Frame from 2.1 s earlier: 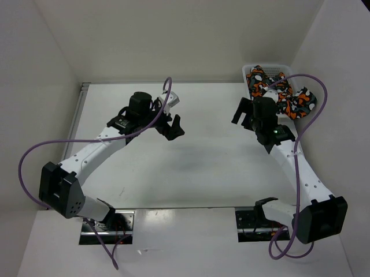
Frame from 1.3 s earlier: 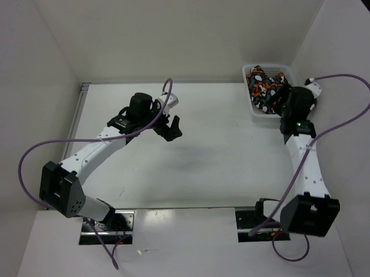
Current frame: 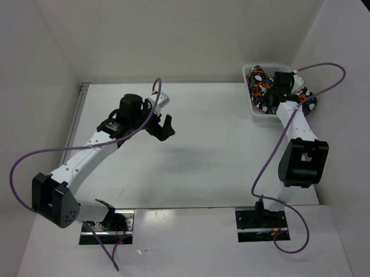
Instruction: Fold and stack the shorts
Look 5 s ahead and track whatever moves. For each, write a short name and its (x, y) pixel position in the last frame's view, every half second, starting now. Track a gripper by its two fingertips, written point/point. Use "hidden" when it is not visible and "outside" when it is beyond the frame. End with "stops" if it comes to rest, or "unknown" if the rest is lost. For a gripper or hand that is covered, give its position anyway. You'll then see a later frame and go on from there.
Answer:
orange camouflage shorts: (279, 95) (279, 95) (279, 95) (278, 93) (261, 90) (227, 104) (171, 173) (171, 173) (171, 173) (160, 150) (160, 135)
robot's left gripper: (161, 120)/(174, 131) (150, 115)/(165, 125) (145, 116)/(160, 124) (141, 116)/(156, 123) (138, 111)/(154, 119) (121, 100)/(140, 107) (107, 95)/(129, 100) (121, 144)/(138, 150) (139, 162)/(139, 162) (141, 109)/(141, 109) (159, 112)/(159, 112)
robot's right gripper: (268, 100)/(268, 100) (260, 70)/(273, 79) (251, 81)/(265, 90) (263, 73)/(263, 73) (271, 50)/(271, 50) (204, 48)/(205, 48) (186, 80)/(209, 80) (203, 139)/(219, 143) (193, 153)/(205, 156) (187, 127)/(187, 127) (206, 100)/(209, 100)

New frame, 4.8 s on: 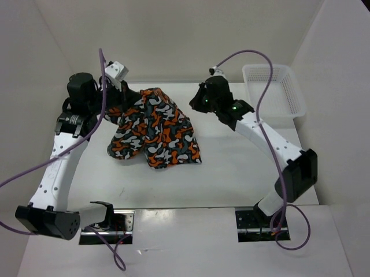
orange camouflage shorts: (154, 129) (166, 143) (172, 149) (172, 149) (177, 149) (193, 153) (197, 154) (197, 154) (187, 132) (176, 86) (179, 120)
robot's left gripper: (142, 95)/(142, 95) (176, 130)/(184, 143) (125, 133)/(140, 139) (145, 156)/(146, 156) (180, 124)/(180, 124) (178, 117)/(184, 128) (158, 168)/(167, 175) (167, 177)/(173, 184) (163, 146)/(163, 146) (113, 80)/(113, 80) (121, 100)/(121, 100)
robot's right gripper: (191, 103)/(191, 103) (211, 108)/(221, 112) (172, 129)/(190, 128) (174, 133)/(194, 132) (212, 105)/(232, 111) (217, 120)/(237, 125) (201, 160)/(220, 164) (206, 165)/(222, 171) (202, 146)/(202, 146) (221, 71)/(221, 71) (216, 116)/(216, 116)

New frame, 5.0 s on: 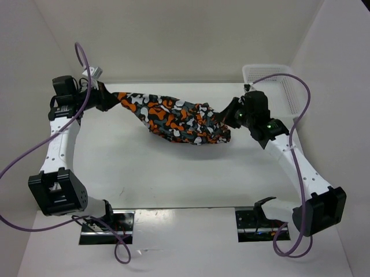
orange camouflage shorts: (178, 118) (187, 136) (192, 148) (192, 148) (191, 147) (190, 147) (187, 143) (173, 66) (178, 102) (182, 122) (182, 122)
robot's left gripper: (121, 99)/(121, 99) (119, 131)/(130, 134) (134, 145)/(146, 146) (143, 135)/(155, 138) (154, 128)/(163, 131) (159, 130)/(161, 130) (157, 107)/(157, 107) (91, 27)/(91, 27) (108, 108)/(118, 110) (110, 136)/(122, 134) (113, 151)/(121, 149)
robot's right gripper: (216, 117)/(216, 117) (227, 143)/(234, 148) (214, 145)/(226, 153) (216, 154)/(216, 154) (220, 148)/(220, 148) (220, 151)/(220, 151) (217, 128)/(217, 128) (220, 39)/(220, 39) (228, 127)/(233, 131) (216, 150)/(222, 154) (207, 162)/(216, 170)

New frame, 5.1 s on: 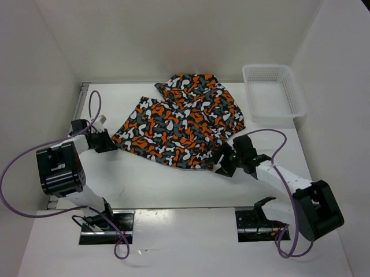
robot's left gripper: (116, 148)/(117, 147) (117, 143)/(117, 143) (109, 145)/(123, 143) (113, 151)/(127, 148) (118, 158)/(130, 155) (123, 153)/(123, 153) (117, 150)/(129, 148) (117, 148)/(127, 146) (114, 145)/(128, 143) (109, 152)/(124, 151) (113, 147)/(127, 147)
robot's right gripper: (206, 162)/(215, 171) (208, 165)/(208, 165) (209, 149)/(222, 160) (218, 151)/(229, 162) (213, 163)/(222, 174) (209, 168)/(216, 176) (208, 165)/(209, 166) (210, 165)/(210, 165) (211, 164)/(211, 164) stops

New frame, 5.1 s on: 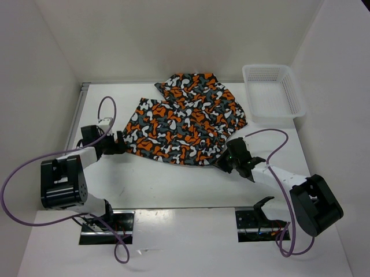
orange camouflage shorts: (184, 121) (184, 121) (185, 122) (185, 122) (185, 123) (184, 122) (181, 109) (170, 105) (154, 118) (164, 150) (199, 162)
robot's left gripper: (113, 147)/(127, 147) (109, 157)/(125, 156) (114, 148)/(129, 148) (122, 150)/(123, 150) (122, 149)/(122, 149) (122, 148)/(122, 148) (113, 113)/(113, 113) (78, 58)/(78, 58) (59, 31)/(59, 31) (79, 48)/(79, 48) (125, 101)/(125, 101)
robot's right gripper: (213, 163)/(213, 163) (213, 163)/(213, 163) (213, 164)/(213, 164) (214, 165)/(214, 165) (209, 159)/(219, 169) (212, 164)/(215, 166) (212, 128)/(212, 128) (229, 105)/(229, 105) (245, 118)/(245, 118) (224, 116)/(224, 116) (218, 118)/(218, 118)

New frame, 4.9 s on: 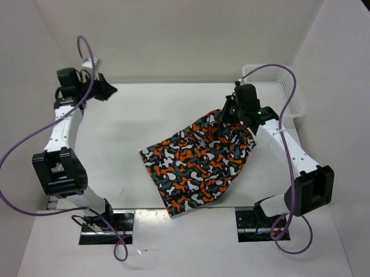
orange camouflage shorts: (199, 162) (198, 164) (198, 166) (199, 166) (179, 143) (175, 95) (165, 108) (163, 133) (175, 145) (178, 150) (184, 161)
robot's left gripper: (118, 90)/(118, 90) (141, 139)/(154, 142) (139, 147)/(151, 151) (147, 154)/(147, 154) (135, 93)/(135, 93) (87, 44)/(87, 44) (48, 38)/(48, 38) (115, 57)/(115, 57) (132, 97)/(132, 97) (129, 109)/(129, 109) (136, 151)/(136, 151)
robot's right gripper: (218, 118)/(218, 118) (219, 126)/(219, 126) (220, 128)/(220, 128) (221, 128)/(221, 128) (224, 114)/(224, 114) (246, 87)/(246, 87) (262, 93)/(262, 93) (232, 106)/(232, 106) (223, 114)/(223, 114) (223, 116)/(223, 116) (231, 136)/(231, 136)

